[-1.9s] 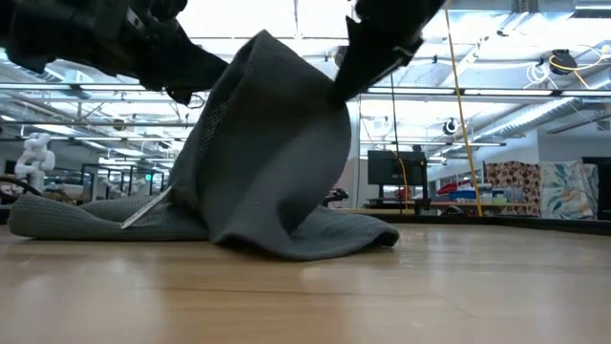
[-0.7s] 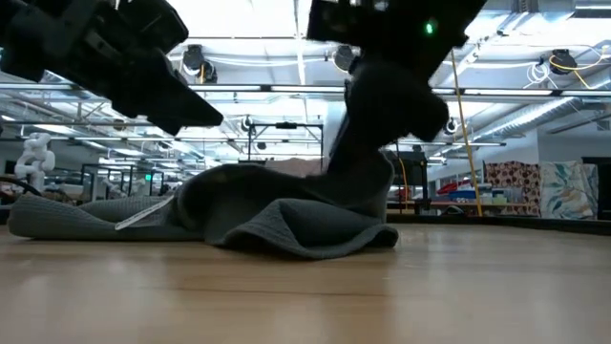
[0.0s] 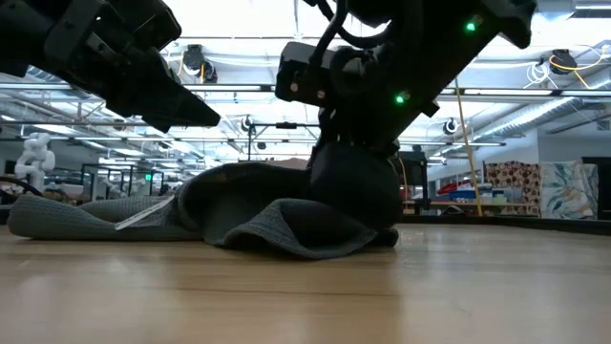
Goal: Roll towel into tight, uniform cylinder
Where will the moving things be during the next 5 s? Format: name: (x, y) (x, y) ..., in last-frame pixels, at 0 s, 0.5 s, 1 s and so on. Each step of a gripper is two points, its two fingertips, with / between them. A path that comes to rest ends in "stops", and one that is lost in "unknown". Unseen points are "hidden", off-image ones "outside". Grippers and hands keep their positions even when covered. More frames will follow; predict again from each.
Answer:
gray waffle-weave towel: (233, 212) (255, 188) (266, 183) (276, 180) (296, 184) (304, 183) (309, 180) (309, 179) (307, 177) (305, 176) (303, 169)
robot's left gripper: (216, 119)/(215, 119) (214, 108)/(211, 104) (214, 137)/(200, 154) (253, 139)/(248, 182) (267, 117)/(267, 119) (266, 157)/(259, 181) (289, 160)/(281, 194) (296, 103)/(296, 114) (299, 111)/(312, 125) (297, 104)/(302, 110) (289, 40)/(289, 39)
robot's right gripper: (301, 206)/(306, 182) (309, 122)/(309, 121) (329, 106)/(329, 106) (335, 102)/(335, 102) (364, 117)/(364, 117) (372, 116)/(372, 116) (361, 113)/(361, 113) (360, 113)/(360, 113) (353, 109)/(353, 109) (351, 107)/(351, 107) (353, 99)/(353, 99)

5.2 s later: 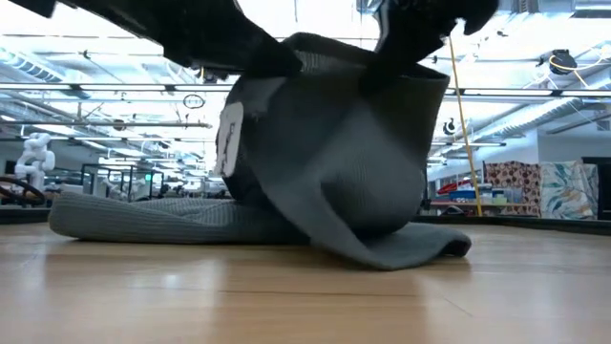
gray waffle-weave towel: (302, 166) (304, 172) (306, 177) (309, 186) (312, 196) (318, 200) (319, 201) (322, 201) (341, 196) (335, 216) (331, 222)
robot's left gripper: (297, 70)/(297, 69) (308, 86)/(306, 82) (309, 88)/(307, 84) (311, 83)/(310, 79) (267, 123)/(254, 112) (193, 128)/(155, 144) (248, 159)/(215, 207) (280, 179)/(275, 188) (296, 132)/(296, 133) (291, 139)/(288, 142) (253, 156)/(225, 174)
robot's right gripper: (367, 94)/(366, 93) (413, 65)/(404, 64) (374, 91)/(368, 87) (349, 128)/(349, 125) (409, 148)/(408, 148) (428, 156)/(428, 156) (421, 158)/(421, 157) (420, 156)/(419, 156) (485, 148)/(484, 148) outside/(580, 153) (536, 116)/(502, 111)

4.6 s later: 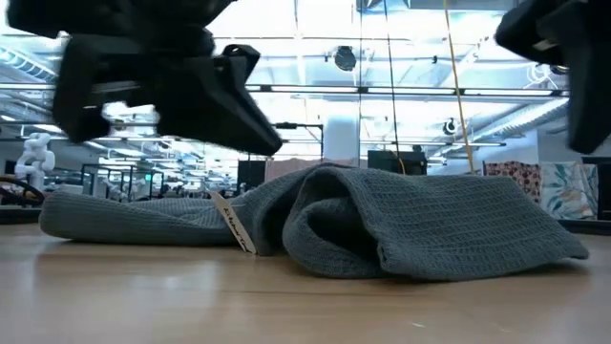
gray waffle-weave towel: (332, 222) (331, 222) (329, 222) (327, 215) (328, 208) (329, 206) (330, 204) (330, 194) (330, 197) (329, 192) (328, 191)
robot's left gripper: (278, 147)/(271, 152) (254, 168)/(227, 189) (290, 196)/(275, 220) (298, 143)/(297, 143) (289, 122)/(289, 122) (295, 119)/(295, 119) (288, 91)/(279, 86) (279, 90)/(268, 123) (294, 128)/(284, 176) (307, 67)/(307, 105) (299, 81)/(299, 89)
robot's right gripper: outside/(601, 154) (505, 114)/(474, 107) (413, 144)/(394, 130) (398, 138)/(385, 123) (357, 119)/(350, 102) (342, 165)/(337, 145) (350, 149)/(350, 148) (346, 128)/(346, 128) (337, 140)/(337, 140) stops

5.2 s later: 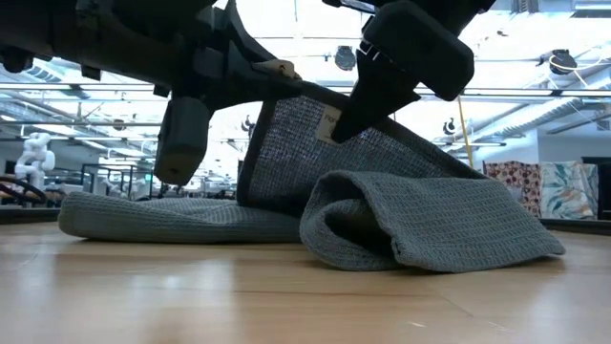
gray waffle-weave towel: (328, 191) (331, 182) (331, 179) (330, 181) (330, 183) (336, 175) (348, 161) (361, 148) (368, 143) (364, 155) (363, 160)
robot's left gripper: (297, 82)/(297, 84) (303, 25)/(304, 26) (310, 35)/(311, 36) (313, 39)/(314, 40) (313, 39)/(314, 41) (324, 27)/(325, 28) outside outside outside outside outside
robot's right gripper: (337, 139)/(337, 139) (445, 93)/(422, 89) (441, 232)/(411, 196) (400, 271)/(388, 234) (412, 287)/(402, 261) (395, 122)/(395, 122) (346, 28)/(346, 28) outside outside outside (356, 6)/(358, 2)

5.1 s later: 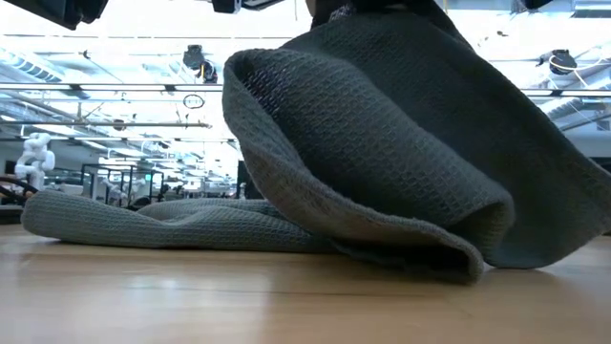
gray waffle-weave towel: (363, 161) (361, 167) (359, 174) (356, 179) (353, 178) (354, 183) (355, 187) (353, 192) (352, 196) stops
robot's left gripper: outside outside (208, 147)/(173, 170) (230, 170)/(228, 173) (270, 47)/(270, 47) (287, 65)/(287, 65) (295, 87)/(295, 87) (292, 94)/(292, 95) stops
robot's right gripper: (357, 4)/(358, 4) (365, 16)/(365, 16) (362, 23)/(362, 23) (361, 29)/(361, 29) (355, 79)/(355, 79) (353, 92)/(353, 92) (347, 89)/(350, 91) (338, 56)/(346, 70) (337, 54)/(344, 71) (347, 83)/(349, 90) (353, 95)/(353, 96)

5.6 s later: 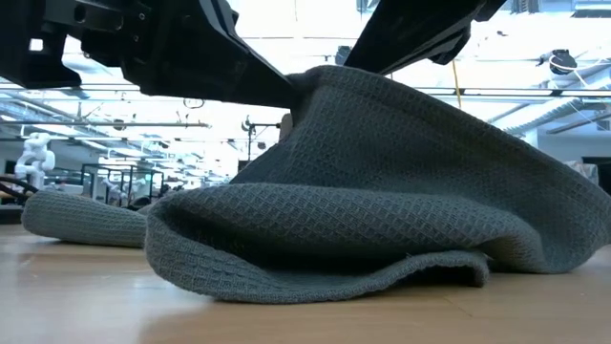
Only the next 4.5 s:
gray waffle-weave towel: (351, 199) (351, 206) (351, 206) (350, 207) (349, 208) stops
robot's left gripper: (294, 97)/(294, 98) (294, 98)/(291, 104) (270, 129)/(262, 142) (271, 136)/(268, 142) (253, 145)/(249, 155) (280, 118)/(276, 130) (258, 129)/(249, 143) (278, 120)/(271, 131) (276, 119)/(266, 132) (247, 157)/(234, 174)
robot's right gripper: (344, 86)/(344, 86) (344, 87)/(344, 87) (344, 86)/(344, 86) (331, 91)/(331, 91) (328, 95)/(328, 95) (328, 95)/(328, 95) (328, 95)/(328, 95) (327, 94)/(327, 94) (322, 107)/(322, 107) (325, 108)/(325, 108)

